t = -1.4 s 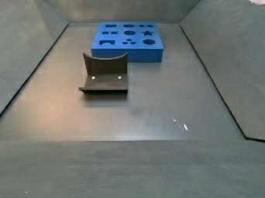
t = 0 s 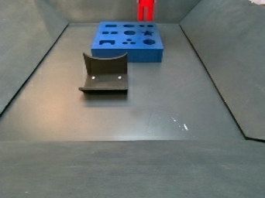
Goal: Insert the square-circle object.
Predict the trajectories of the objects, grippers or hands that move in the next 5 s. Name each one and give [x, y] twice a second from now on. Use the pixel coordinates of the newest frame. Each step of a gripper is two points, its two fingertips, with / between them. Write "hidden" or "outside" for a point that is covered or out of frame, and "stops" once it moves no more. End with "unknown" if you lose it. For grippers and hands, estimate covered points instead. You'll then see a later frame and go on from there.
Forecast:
red two-pronged square-circle peg: [146, 6] [146, 10] [146, 12] [146, 13] [147, 16] [147, 19] [147, 20] [147, 20] [147, 20] stops
robot gripper: [137, 3]/[155, 3] [137, 7]/[155, 7] [137, 10]/[155, 10] [138, 11]/[155, 11] [138, 15]/[155, 15] [139, 18]/[156, 18] [139, 19]/[156, 19] [139, 19]/[156, 19] [139, 19]/[156, 19] stops

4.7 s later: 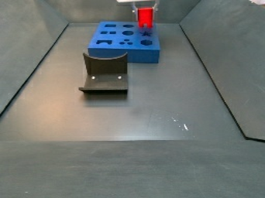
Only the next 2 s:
red two-pronged square-circle peg: [145, 21] [146, 22] [147, 22] [148, 22] [150, 24]
robot gripper: [137, 21]/[154, 21] [137, 21]/[154, 21] [139, 21]/[156, 21] [140, 22]/[157, 22] [142, 24]/[159, 24]

